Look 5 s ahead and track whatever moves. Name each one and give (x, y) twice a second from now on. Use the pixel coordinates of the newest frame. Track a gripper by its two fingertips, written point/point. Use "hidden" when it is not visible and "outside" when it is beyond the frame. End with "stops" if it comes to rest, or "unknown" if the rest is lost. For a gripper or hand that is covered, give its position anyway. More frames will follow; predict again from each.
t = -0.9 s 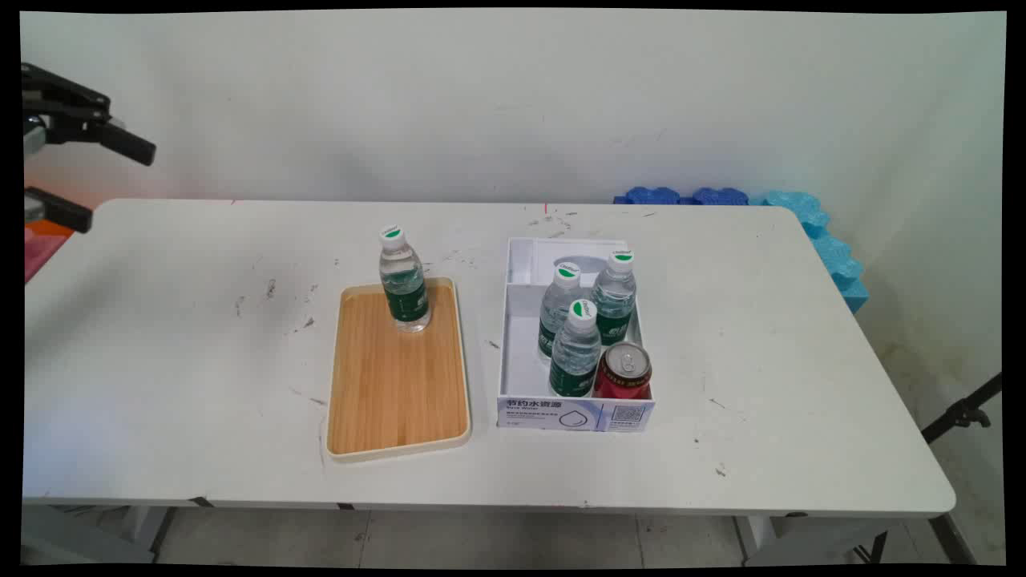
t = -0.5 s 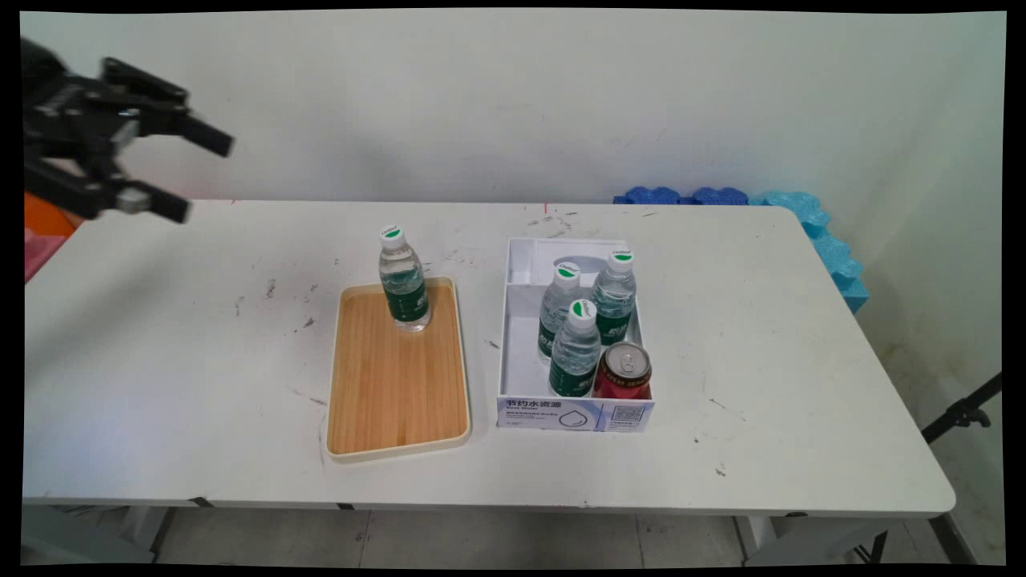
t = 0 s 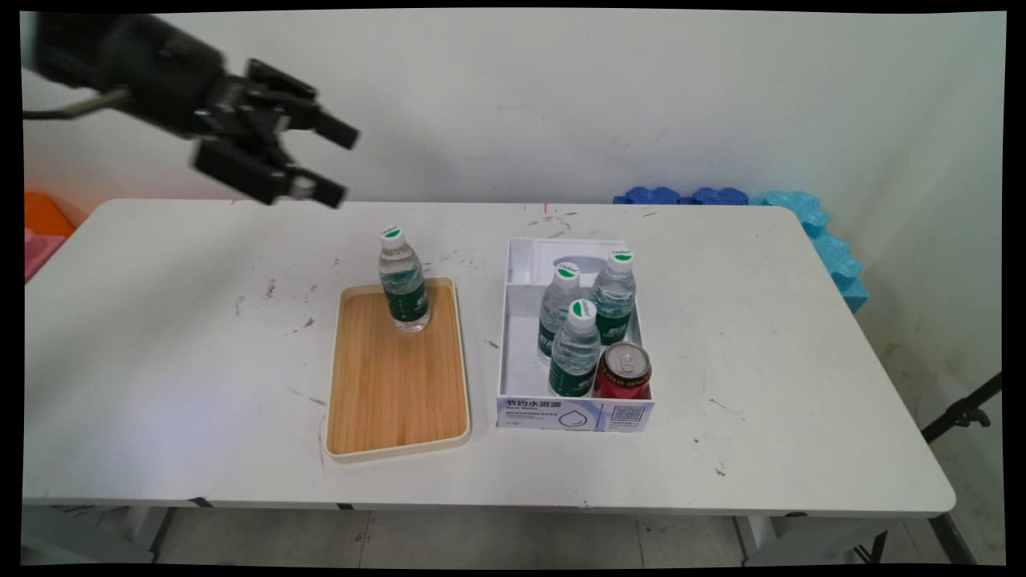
water bottle with green label: (559, 314) (559, 314) (559, 314) (559, 314) (559, 314) (559, 314) (561, 315) (561, 314) (555, 310) (544, 294) (505, 271)
black two-finger gripper: (354, 139)/(341, 197) (458, 159)/(453, 218) (505, 201)/(500, 258) (518, 245)/(509, 300) (531, 270)/(520, 324) (547, 277)/(540, 332) (554, 284)/(555, 333) (554, 289)/(559, 324) (547, 285)/(552, 319) (530, 265)/(537, 298) (487, 240)/(495, 274)

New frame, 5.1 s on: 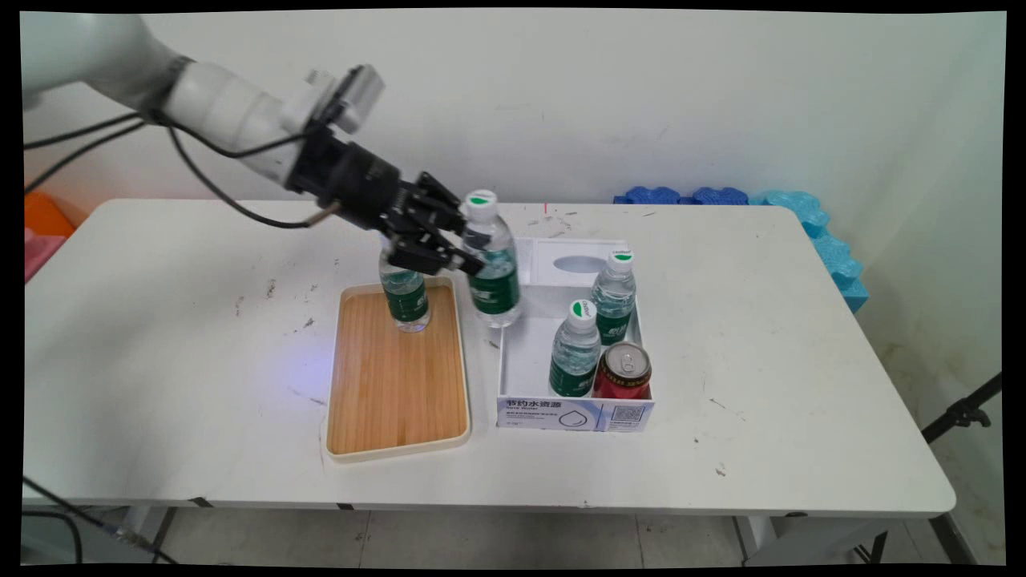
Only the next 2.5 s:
water bottle with green label: (492, 264) (436, 273) (415, 299) (419, 322) (427, 337) (430, 345)
black two-finger gripper: (475, 234)/(483, 268) (417, 242)/(426, 277) (396, 267)/(404, 305) (400, 290)/(407, 329) (409, 297)/(412, 343) (412, 297)/(410, 351)

